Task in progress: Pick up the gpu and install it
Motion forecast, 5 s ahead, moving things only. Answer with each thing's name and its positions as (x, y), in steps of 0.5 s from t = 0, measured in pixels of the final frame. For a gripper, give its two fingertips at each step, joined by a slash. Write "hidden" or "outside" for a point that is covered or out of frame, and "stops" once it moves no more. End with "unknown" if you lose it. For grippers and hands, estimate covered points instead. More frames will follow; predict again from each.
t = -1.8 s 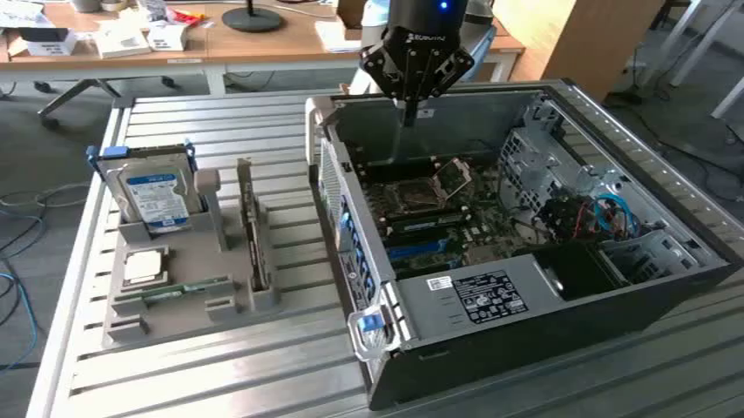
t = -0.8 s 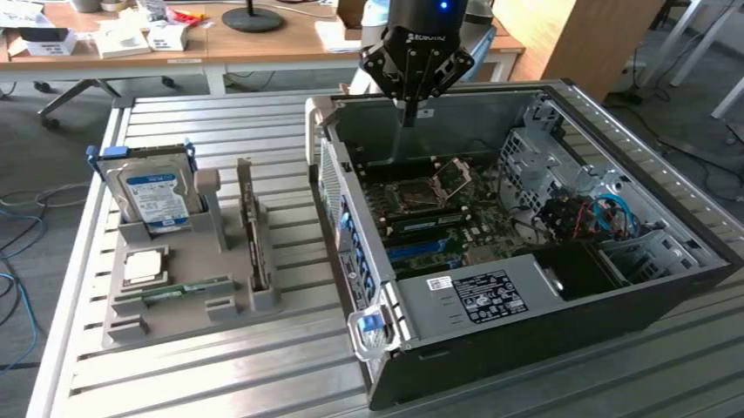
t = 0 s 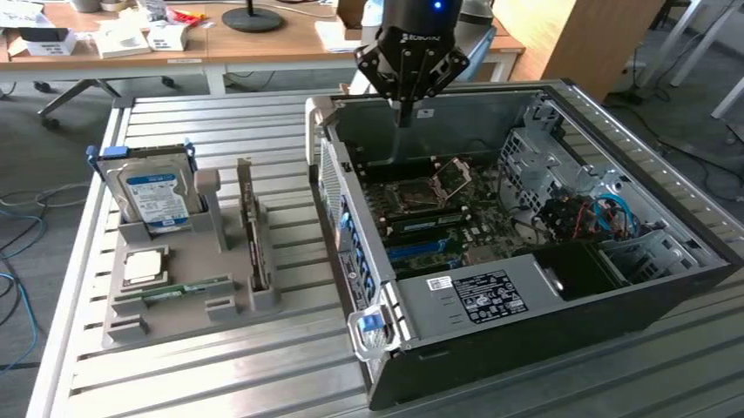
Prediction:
gripper: (401, 123)/(401, 123) (391, 124)/(390, 124) (377, 125)/(376, 125) (363, 126)/(362, 126) (351, 127)/(350, 127) (341, 128)/(340, 128) (330, 129)/(330, 129) (320, 130)/(319, 130) (308, 131)/(307, 131) (294, 132)/(293, 132) (281, 133)/(280, 133)

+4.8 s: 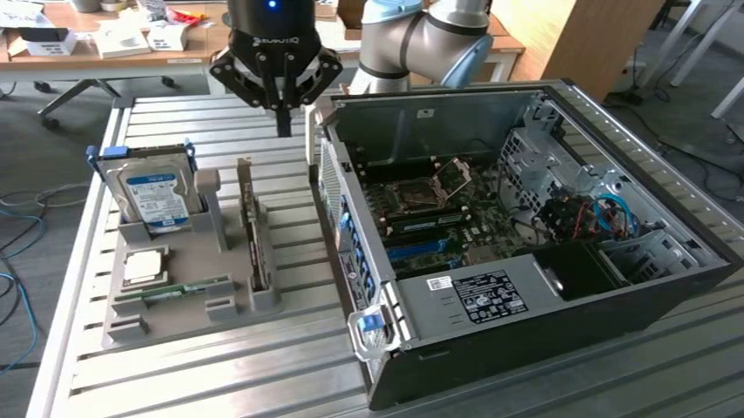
gripper: (286, 133)/(285, 133) (274, 134)/(273, 134) (263, 135)/(263, 135) (252, 136)/(252, 136) (240, 137)/(240, 137) (235, 138)/(234, 138) (235, 138)/(234, 138) (235, 140)/(234, 140) (235, 145)/(235, 145) (236, 151)/(235, 151) (236, 155)/(235, 155)

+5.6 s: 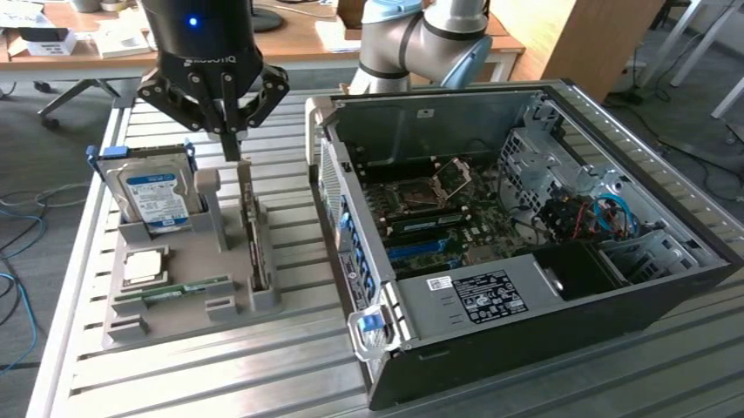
gripper: (234, 157)/(234, 157) (232, 157)/(231, 157) (232, 157)/(231, 157) (232, 157)/(231, 157) (235, 157)/(228, 157) (246, 155)/(216, 157) (250, 155)/(213, 158) (251, 161)/(214, 164) (252, 167)/(216, 170) (253, 174)/(217, 176) (254, 179)/(219, 182)

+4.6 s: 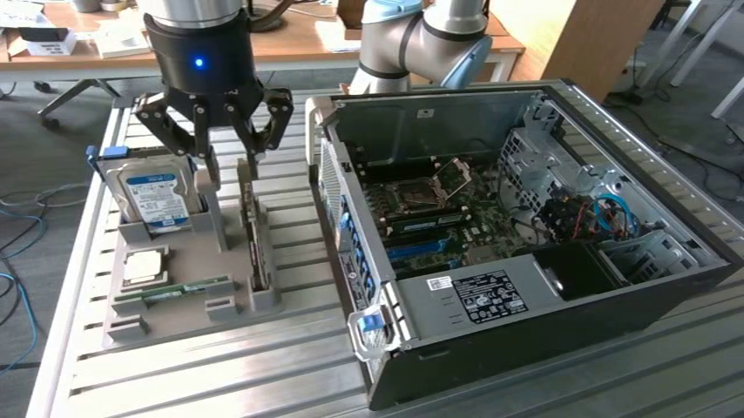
gripper: (253, 175)/(217, 177) (254, 181)/(219, 183) (255, 186)/(220, 189) (255, 191)/(222, 194) (255, 191)/(222, 194) (255, 191)/(222, 194) (255, 191)/(222, 194) (256, 191)/(222, 194) (256, 196)/(223, 199) (258, 201)/(225, 204) (259, 206)/(227, 209)

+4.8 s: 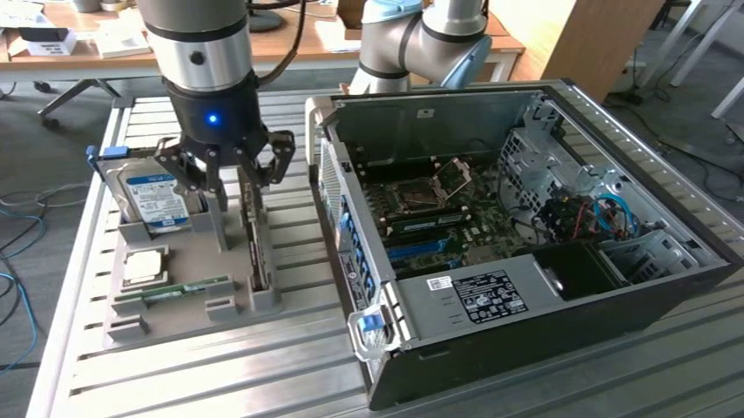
gripper: (258, 204)/(226, 207) (259, 209)/(227, 212) (260, 214)/(228, 217) (261, 215)/(230, 218) (262, 217)/(232, 220) (263, 222)/(233, 225) (264, 226)/(234, 229) (264, 231)/(235, 234) (265, 234)/(236, 237) stops

